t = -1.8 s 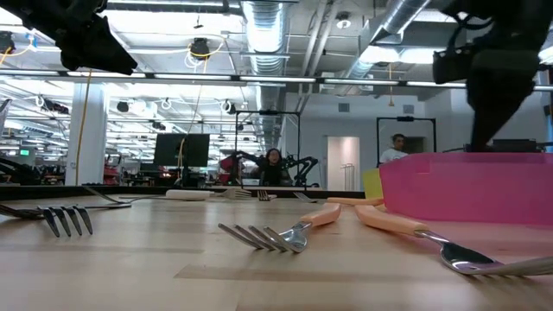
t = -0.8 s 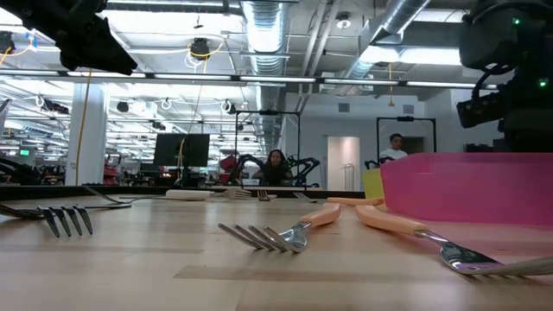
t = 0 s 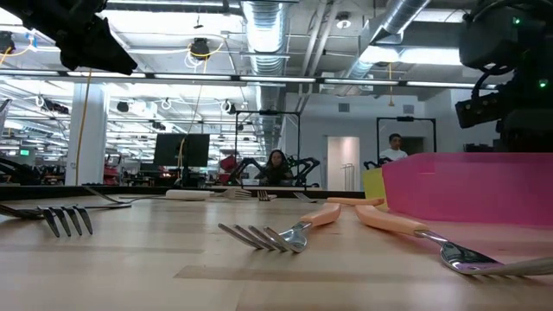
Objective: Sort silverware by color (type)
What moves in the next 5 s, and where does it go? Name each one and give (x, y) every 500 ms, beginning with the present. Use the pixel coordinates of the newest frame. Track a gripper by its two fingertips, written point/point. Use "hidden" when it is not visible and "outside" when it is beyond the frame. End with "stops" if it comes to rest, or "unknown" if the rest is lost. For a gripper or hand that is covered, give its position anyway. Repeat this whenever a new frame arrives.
robot's left gripper: (132, 73)/(136, 69) (132, 73)/(136, 69) (132, 73)/(136, 69) (132, 73)/(136, 69) (131, 73)/(135, 69) (132, 73)/(136, 69) (132, 76)/(136, 73) (138, 69)/(143, 64) (173, 84)/(179, 81) (230, 122)/(234, 120) (244, 164)/(250, 167)
robot's right gripper: (523, 199)/(522, 197) (443, 124)/(443, 127) (339, 79)/(341, 84) (279, 111)/(285, 117) (246, 124)/(250, 124) (235, 150)/(238, 149) (237, 172)/(240, 171) (239, 161)/(243, 162) (289, 31)/(290, 38) outside outside

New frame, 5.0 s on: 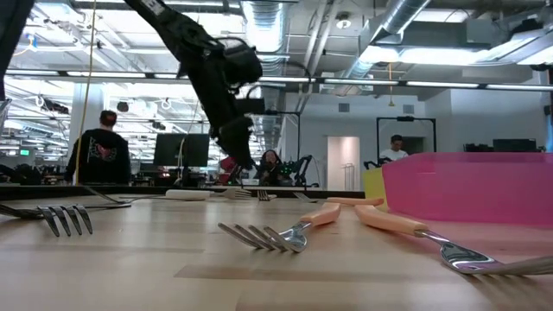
white-handled fork: (206, 194) (206, 194) (206, 194) (206, 194) (206, 194) (206, 194) (206, 194) (211, 190) (227, 170) (220, 72) (166, 23)
robot's left gripper: (244, 164)/(250, 167) (229, 173)/(236, 178) (235, 171)/(242, 176) (234, 176)/(241, 183) (237, 176)/(243, 183) (236, 189)/(238, 195) (234, 196)/(236, 202) (236, 198)/(236, 198) (261, 164)/(261, 164) (253, 55)/(253, 55) outside
robot's right gripper: outside outside outside outside outside outside outside outside outside outside (379, 44)/(379, 59)

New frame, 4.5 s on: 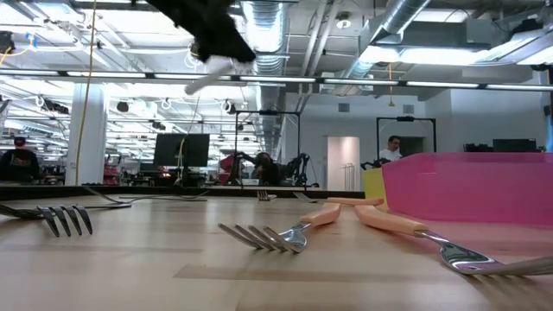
white-handled fork: (220, 72) (166, 23) (174, 9) (182, 10) (190, 11) (202, 13) (215, 16) (220, 15) (226, 13) (256, 16) (323, 25)
robot's left gripper: (253, 55)/(253, 55) outside outside outside outside outside outside outside outside outside (218, 18)/outside
robot's right gripper: outside (379, 44)/(379, 59) (289, 16)/(289, 38) (234, 9)/(235, 36) outside/(208, 27) outside/(208, 29) (203, 3)/(207, 24) (204, 9)/(205, 14) (207, 5)/(209, 11) outside/(239, 1) (315, 23)/(318, 25)

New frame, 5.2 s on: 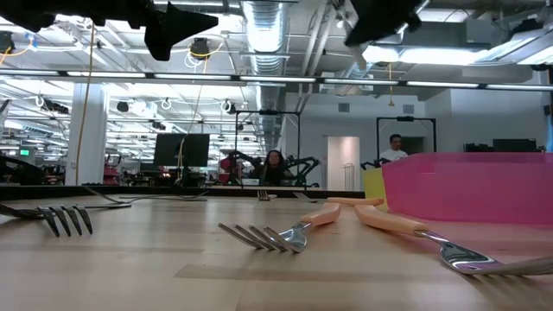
white-handled fork: (353, 42) (400, 126) (393, 151) (420, 149) (431, 153) hidden hidden hidden hidden hidden hidden
robot's left gripper: (218, 18)/outside (217, 16)/outside outside outside outside outside (193, 2)/outside (194, 4)/outside (194, 4)/outside (188, 60)/(193, 41) (187, 100)/(194, 91)
robot's right gripper: (345, 46)/(348, 47) (395, 132)/(398, 131) (396, 169)/(398, 168) (420, 156)/(422, 156) (433, 164)/(436, 164) (431, 185)/(434, 185) (435, 202)/(437, 201) (428, 196)/(432, 195) (427, 194)/(431, 193) (415, 152)/(419, 152) (408, 110)/(411, 113)

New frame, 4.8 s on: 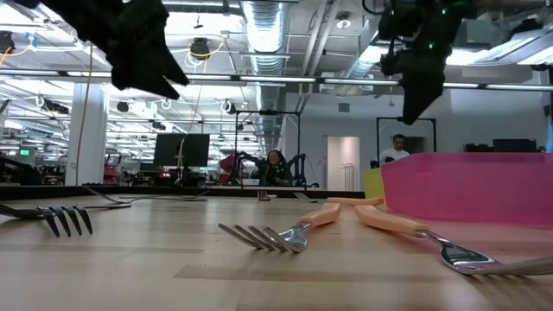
silver metal fork: (141, 198) (141, 198) (141, 198) (141, 198) (141, 198) (141, 198) (143, 198) (160, 165) (168, 101) (176, 38) (185, 10)
robot's left gripper: (179, 97)/(188, 85) (171, 123)/(183, 119) (154, 161)/(167, 161) (149, 169)/(162, 171) (139, 196)/(153, 204) (143, 209)/(147, 211) (158, 201)/(158, 201) (177, 164)/(177, 164) (195, 84)/(195, 83) (195, 26)/(195, 26) outside
robot's right gripper: (404, 123)/(407, 125) (420, 93)/(422, 97) (423, 78)/(425, 83) (420, 74)/(421, 80) (420, 74)/(421, 80) (420, 74)/(421, 80) (412, 70)/(413, 76) (416, 77)/(416, 83) (386, 95)/(388, 100) (342, 53)/(343, 65) outside/(334, 1)

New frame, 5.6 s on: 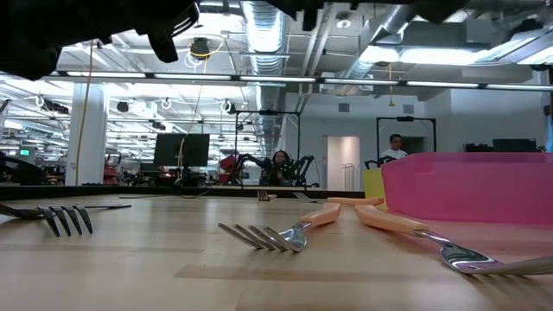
silver metal fork: (198, 7) (199, 7) (199, 7) (200, 10) (205, 11) (242, 15) (341, 37) (424, 66) (472, 92) (489, 125) (490, 151)
robot's left gripper: outside outside outside outside (220, 2)/outside outside (183, 8)/outside (183, 19)/outside (183, 20)/outside (183, 24)/outside (182, 30)/(177, 5)
robot's right gripper: outside outside outside outside outside outside outside (404, 56)/(404, 57) (456, 94)/(457, 95) (484, 131)/(484, 131) (481, 158)/(479, 157)

